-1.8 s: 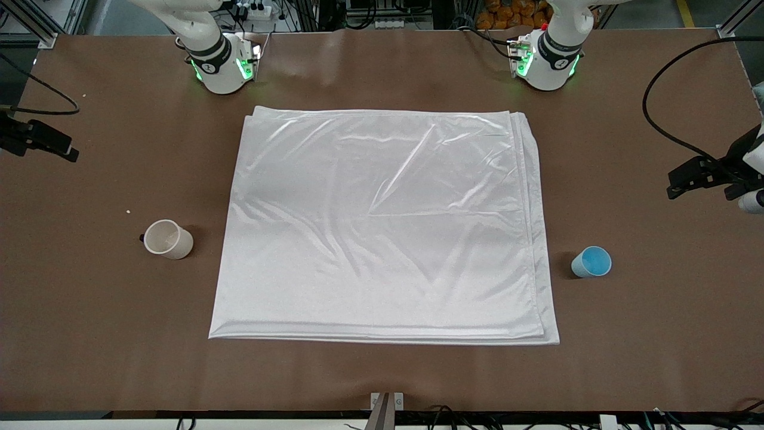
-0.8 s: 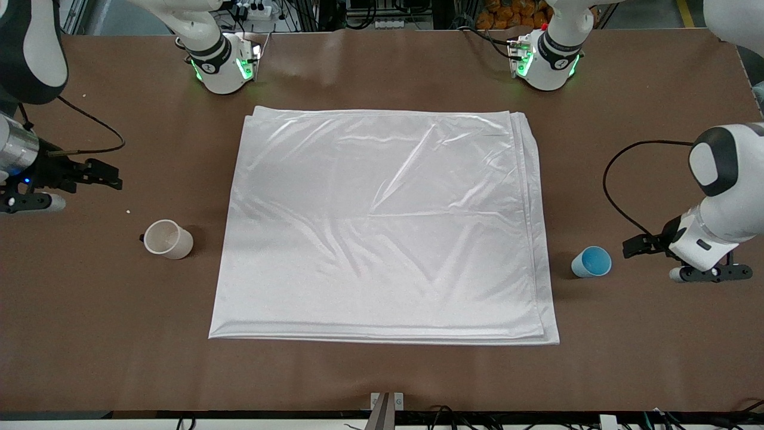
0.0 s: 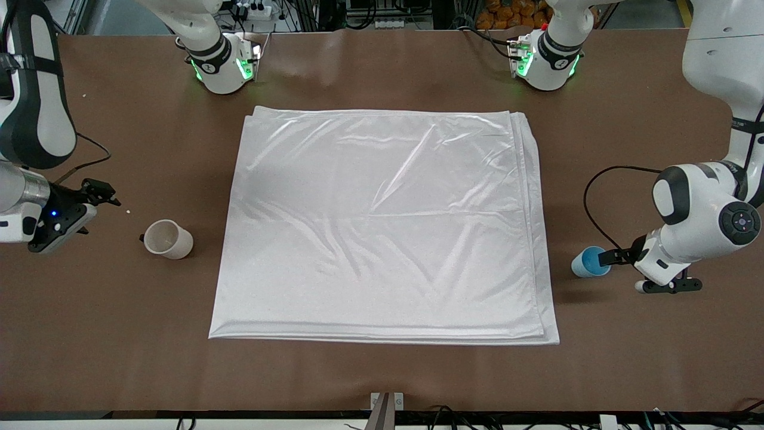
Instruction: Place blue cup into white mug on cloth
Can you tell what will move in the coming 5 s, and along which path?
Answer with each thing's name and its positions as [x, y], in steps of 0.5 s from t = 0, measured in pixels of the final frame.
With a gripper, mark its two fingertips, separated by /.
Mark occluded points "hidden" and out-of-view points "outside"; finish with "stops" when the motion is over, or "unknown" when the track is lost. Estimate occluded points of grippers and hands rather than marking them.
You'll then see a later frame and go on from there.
white mug: [168, 239] [168, 239] [168, 239] [168, 239] [168, 239] [168, 239] [171, 238] [180, 239] [214, 243] [271, 237] [320, 225]
blue cup: [591, 262] [592, 261] [594, 260] [595, 261] [596, 262] [599, 257] [609, 250] [613, 246] [605, 242] [589, 234] [564, 227]
robot's left gripper: [602, 263]/[635, 261] [595, 261]/[624, 259] [603, 262]/[610, 261] [605, 262]/[607, 262] [608, 264]/[610, 264] [612, 260]/[614, 259] [626, 251]/[628, 251] [627, 250]/[629, 250] [623, 248]/[625, 248] [605, 237]/[607, 237] [580, 231]/[582, 231]
robot's right gripper: [86, 229]/[116, 203] [102, 250]/[120, 217] [119, 263]/[127, 230] [121, 263]/[126, 231] [134, 256]/[138, 226] [143, 251]/[147, 222] [149, 243]/[151, 231] [154, 250]/[155, 243] [192, 255]/[193, 249] [249, 248]/[250, 241] [294, 231]/[296, 225]

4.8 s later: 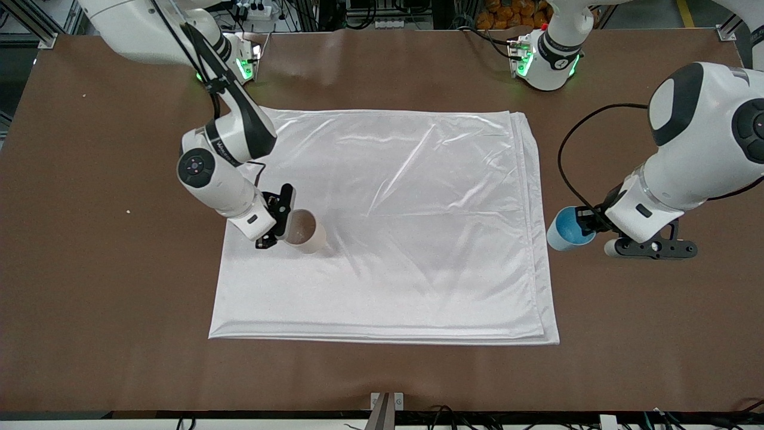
white mug: [304, 231] [344, 216] [353, 217] [363, 218] stops
blue cup: [571, 228] [555, 225] [539, 221] [524, 218] [499, 212] [453, 202] [401, 196] [375, 202] [363, 206] [363, 211] [366, 215]
robot's left gripper: [584, 232]/[586, 232] [568, 228]/[571, 228] [546, 222]/[548, 222] [534, 220]/[536, 220] [515, 214]/[518, 214] [477, 199]/[479, 199] [413, 195]/[415, 194] [390, 196]/[392, 196] [374, 201]/[376, 200] [371, 206]/[375, 205] [361, 214]/[390, 212]
robot's right gripper: [280, 238]/[282, 232] [318, 222]/[319, 215] [338, 219]/[340, 213] [341, 216]/[343, 210] [340, 222]/[346, 204] [304, 227]/[320, 197] [241, 213]/[269, 182] [138, 184]/[182, 157] [56, 165]/[108, 146] [48, 169]/[100, 167] [53, 170]/[102, 174]

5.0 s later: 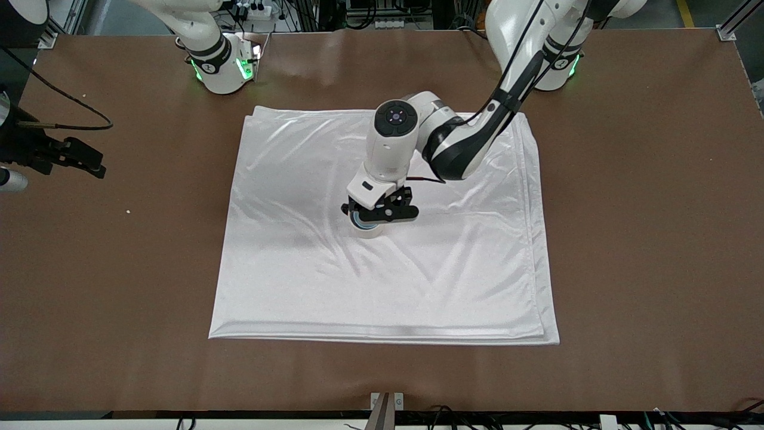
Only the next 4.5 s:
robot's left gripper: [361, 214]/[390, 212] [425, 229]/[466, 223] [506, 228]/[551, 223] [577, 227]/[624, 223] [615, 217]/[659, 211] [626, 215]/[670, 210] [633, 212]/[678, 209] [642, 208]/[689, 205] [652, 203]/[701, 200] [653, 199]/[701, 196]
robot's right gripper: [53, 170]/[102, 174] [52, 169]/[98, 174] [50, 168]/[96, 173] [45, 167]/[91, 173] [42, 165]/[89, 170] stops

